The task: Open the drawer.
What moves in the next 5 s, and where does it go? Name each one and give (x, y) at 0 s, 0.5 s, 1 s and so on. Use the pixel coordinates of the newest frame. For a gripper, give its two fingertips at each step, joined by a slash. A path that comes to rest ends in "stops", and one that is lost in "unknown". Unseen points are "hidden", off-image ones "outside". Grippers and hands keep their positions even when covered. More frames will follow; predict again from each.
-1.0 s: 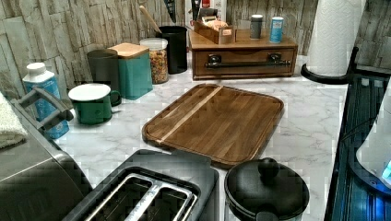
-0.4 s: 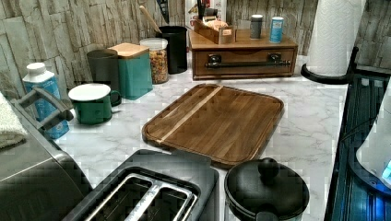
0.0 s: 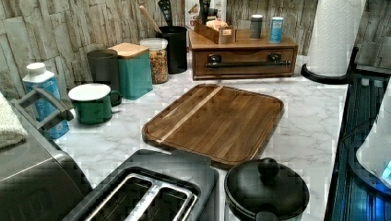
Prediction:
black gripper with blue fingertips: (172, 27)/(204, 24) (198, 38)/(221, 32) (227, 31)/(235, 26) (237, 23)/(251, 10) (247, 25)/(274, 5) (256, 46)/(255, 32) (260, 58)/(253, 47) (253, 64)/(248, 54) (247, 73)/(241, 60) (247, 76)/(241, 63) (249, 79)/(242, 65)

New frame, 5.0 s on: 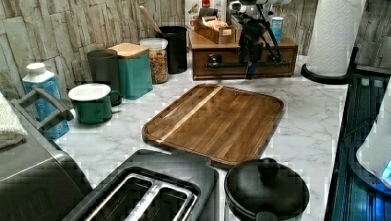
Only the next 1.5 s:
black gripper with blue fingertips: (249, 79)/(242, 65) (255, 78)/(244, 67) (261, 85)/(255, 74) (274, 100)/(270, 87)

